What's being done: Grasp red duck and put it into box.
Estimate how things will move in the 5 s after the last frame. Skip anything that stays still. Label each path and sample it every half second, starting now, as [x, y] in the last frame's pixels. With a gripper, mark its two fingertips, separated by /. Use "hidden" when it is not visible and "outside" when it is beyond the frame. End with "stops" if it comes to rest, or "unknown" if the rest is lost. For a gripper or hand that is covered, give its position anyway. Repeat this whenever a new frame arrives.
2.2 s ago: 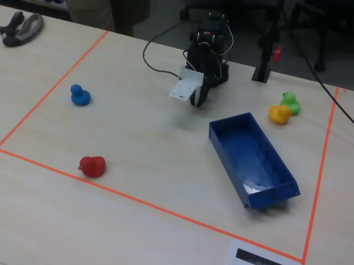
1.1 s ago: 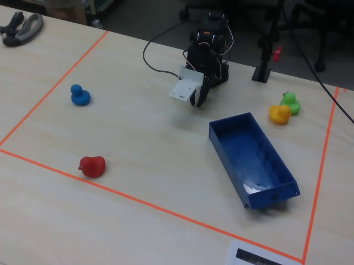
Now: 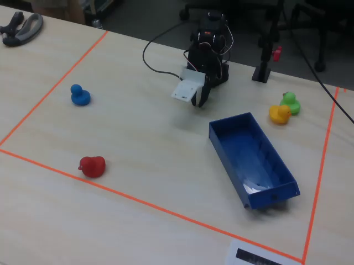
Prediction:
gripper: [196, 106]/[197, 106] [182, 105]/[189, 107] [132, 93]/[147, 100] [97, 99]/[111, 109] [70, 113]/[83, 123] [66, 129]/[77, 140] [71, 138]/[82, 149] [75, 149]/[85, 160] [79, 156]/[89, 167] [79, 162]/[88, 172] [85, 164]/[86, 166]

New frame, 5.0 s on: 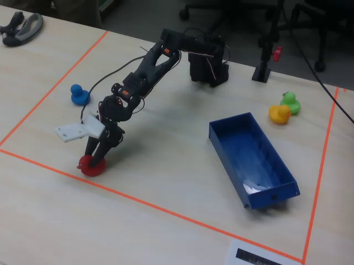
red rubber duck: [92, 166] [98, 135] [196, 104] [252, 103] [255, 136] [238, 160] stops
gripper: [85, 164]/[86, 166] [94, 133]/[95, 135] [185, 107]/[187, 108] [244, 105]/[247, 105] [253, 137]/[260, 138] [236, 124]/[249, 125] [179, 63]/[179, 63] [176, 82]/[176, 82] [187, 106]/[187, 106] [190, 104]/[190, 104] [190, 104]/[190, 104]

